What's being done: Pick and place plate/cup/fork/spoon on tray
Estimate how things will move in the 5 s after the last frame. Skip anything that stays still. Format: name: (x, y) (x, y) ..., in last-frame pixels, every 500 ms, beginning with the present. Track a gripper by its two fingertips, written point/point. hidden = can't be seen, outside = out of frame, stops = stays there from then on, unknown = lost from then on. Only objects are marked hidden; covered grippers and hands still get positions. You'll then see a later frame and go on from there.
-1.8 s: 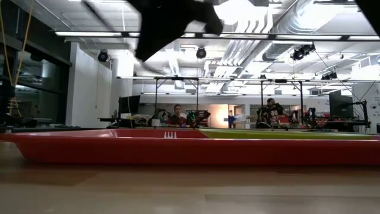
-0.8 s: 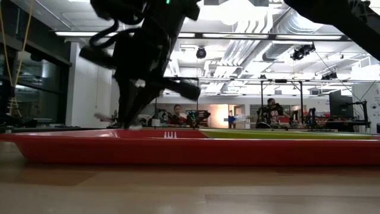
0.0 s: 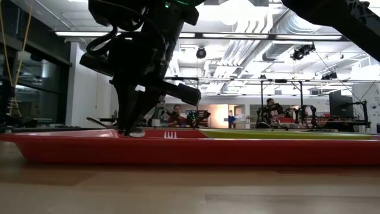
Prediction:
metal spoon: (116, 127) (123, 138) stops
robot's right gripper: (124, 134)/(122, 133) (123, 133)/(114, 128) (147, 78)/(139, 76) (216, 58)/(216, 59) (271, 33)/(271, 33) outside outside outside outside stops

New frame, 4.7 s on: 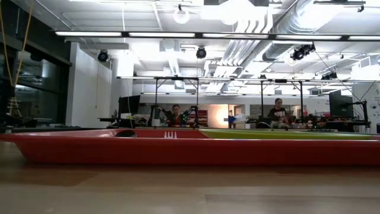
green faceted cup: hidden hidden hidden hidden hidden hidden hidden hidden hidden (135, 63) (144, 83)
robot's left gripper: outside outside outside outside outside outside outside outside outside (137, 48)/(137, 48) (144, 72)/(144, 72)

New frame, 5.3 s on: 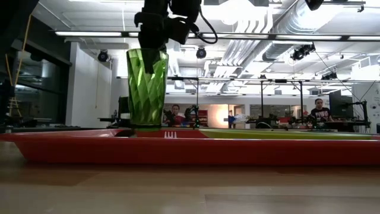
green faceted cup: (147, 90) (146, 90) (145, 99) stops
robot's left gripper: (151, 74)/(151, 74) (151, 74)/(151, 74) (149, 82)/(149, 82) (148, 82)/(147, 81) (155, 68)/(154, 63) outside outside outside outside outside (104, 4)/(104, 4)

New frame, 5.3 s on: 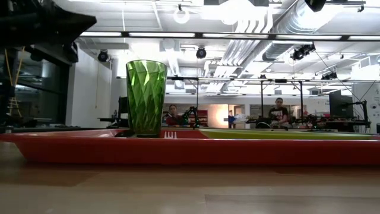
robot's left gripper: (96, 18)/(96, 18) (101, 34)/(101, 34) (100, 35)/(100, 35) (100, 35)/(100, 35) (101, 40)/(101, 40) (101, 42)/(101, 42) (101, 48)/(101, 48) stops
robot's right gripper: outside outside outside outside (311, 14)/(311, 14) (304, 38)/(304, 38) (301, 47)/(301, 47) (295, 52)/(295, 52) stops

